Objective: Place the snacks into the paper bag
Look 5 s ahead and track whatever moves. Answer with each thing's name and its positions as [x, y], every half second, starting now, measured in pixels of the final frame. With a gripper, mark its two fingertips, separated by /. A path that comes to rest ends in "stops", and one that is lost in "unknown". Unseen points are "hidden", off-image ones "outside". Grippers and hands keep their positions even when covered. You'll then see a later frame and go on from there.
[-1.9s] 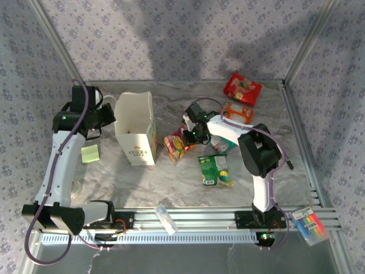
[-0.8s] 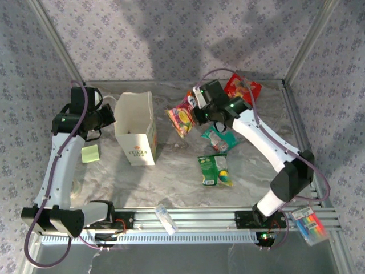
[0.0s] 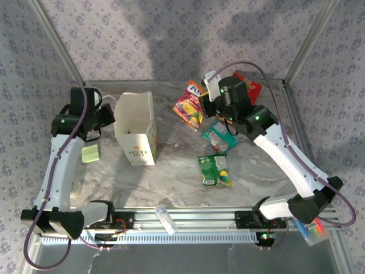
orange and purple fruit candy packet: [191, 106] [188, 113] [182, 106] [177, 98] [172, 90] [158, 86] [136, 84] [121, 80] [119, 79] [125, 88] [132, 96]
robot's right gripper: [201, 97]/[203, 96] [196, 103]/[198, 102] [192, 98]/[194, 97] [188, 91]/[189, 90] [185, 81]/[186, 81] [175, 77]/[175, 77] [152, 77]/[152, 76] [132, 72]/[132, 72] [131, 68]/[131, 68] [133, 80]/[134, 80] [138, 87]/[138, 87]

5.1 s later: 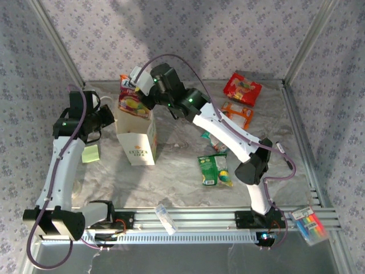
orange and purple fruit candy packet: [133, 99] [135, 108] [138, 118] [141, 123] [144, 126] [144, 126] [145, 126] [147, 125] [148, 124] [158, 123] [161, 125]
white paper bag: [137, 127] [137, 127] [137, 127] [138, 127] [139, 127] [139, 127] [140, 126] [142, 124] [145, 123] [153, 122] [157, 124]
robot's left gripper: [109, 116]/[110, 116] [109, 116]/[110, 116] [109, 116]/[110, 116] [109, 115]/[110, 115] [109, 113]/[111, 112] [109, 106]/[112, 104] [110, 104]/[114, 102] [113, 103]/[116, 102] [119, 96]/[120, 96] [125, 94]/[125, 94] [132, 106]/[132, 105]
robot's right gripper: [138, 89]/[138, 89] [137, 98]/[137, 98] [136, 104]/[139, 98] [136, 104]/[143, 92] [145, 103]/[157, 88] [154, 101]/[167, 89] [156, 102]/[169, 93] [154, 102]/[160, 99] [158, 95]/[159, 95] [168, 88]/[169, 88] [175, 100]/[185, 97]

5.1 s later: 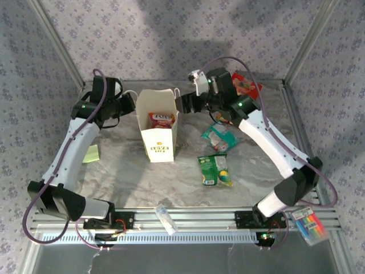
green snack packet: [215, 170] [215, 170] [215, 170] [215, 170] [215, 170] [215, 170] [215, 170] [213, 170] [213, 168] [214, 166] [215, 161]
robot's right gripper: [176, 102]/[188, 97] [198, 101]/[218, 97] [226, 119]/[247, 123] [224, 143]/[245, 148] [219, 163]/[238, 169] [215, 167]/[234, 172] [210, 171]/[228, 174] [207, 175]/[224, 176] [211, 174]/[222, 174] [213, 172]/[218, 172] [216, 168]/[218, 168]

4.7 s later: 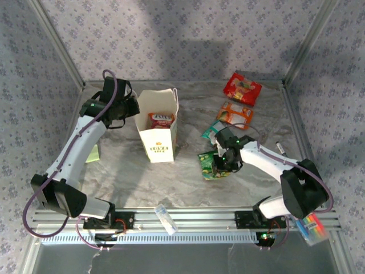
green snack packet: [215, 165] [216, 158] [216, 152] [215, 141] [212, 120] [200, 102] [177, 92] [151, 88] [145, 96] [145, 103] [150, 131]
robot's left gripper: [133, 108]/[135, 107] [132, 108]/[135, 107] [130, 107]/[135, 105] [127, 106]/[128, 106] [124, 110]/[124, 110] [122, 112]/[122, 112] stops
robot's right gripper: [215, 171]/[218, 171] [216, 165]/[218, 165] [217, 160]/[219, 160] [216, 149]/[218, 149] [214, 129]/[216, 128] [207, 111]/[209, 110] [183, 102]/[185, 100] [159, 98]/[161, 96] [154, 104]/[156, 103] [152, 110]/[155, 108] [151, 113]/[157, 109]

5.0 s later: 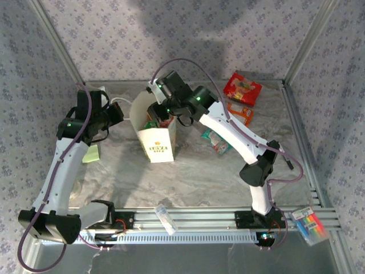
teal candy packet: [220, 138] [220, 138] [220, 138] [220, 138] [220, 138] [220, 138] [220, 138] [220, 138] [221, 139] [222, 136] [214, 130]
robot's right gripper: [151, 113]/[157, 109] [161, 112]/[172, 104] [180, 115]/[198, 105] [208, 130]/[229, 122] [213, 139]/[233, 134] [212, 145]/[229, 140] [212, 146]/[227, 140] [210, 147]/[223, 140] [215, 145]/[224, 141] [220, 140]/[221, 140] [217, 135]/[218, 135]

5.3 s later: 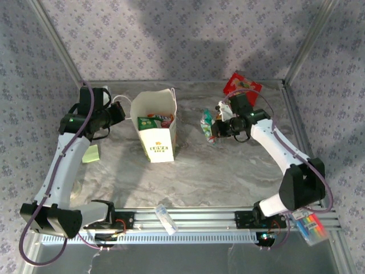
teal candy packet: [208, 126] [203, 118] [194, 110] [173, 98] [156, 93] [148, 94] [148, 106] [153, 115] [161, 123] stops
robot's left gripper: [121, 113]/[122, 113] [121, 112]/[122, 112] [122, 112]/[122, 111] [121, 110]/[122, 110] [121, 110]/[122, 110] [121, 109]/[121, 109] [121, 109]/[122, 109] [122, 109]/[122, 109] [122, 108]/[122, 108] [123, 107]/[124, 107] [125, 106]/[126, 106]
robot's right gripper: [212, 132]/[213, 132] [206, 126]/[208, 125] [199, 119]/[201, 118] [179, 109]/[180, 107] [159, 100]/[160, 99] [152, 100]/[154, 99] [151, 101]/[153, 100] [150, 103]/[155, 101] [164, 100]/[172, 93] [193, 102]/[207, 96] [229, 101]/[246, 105]

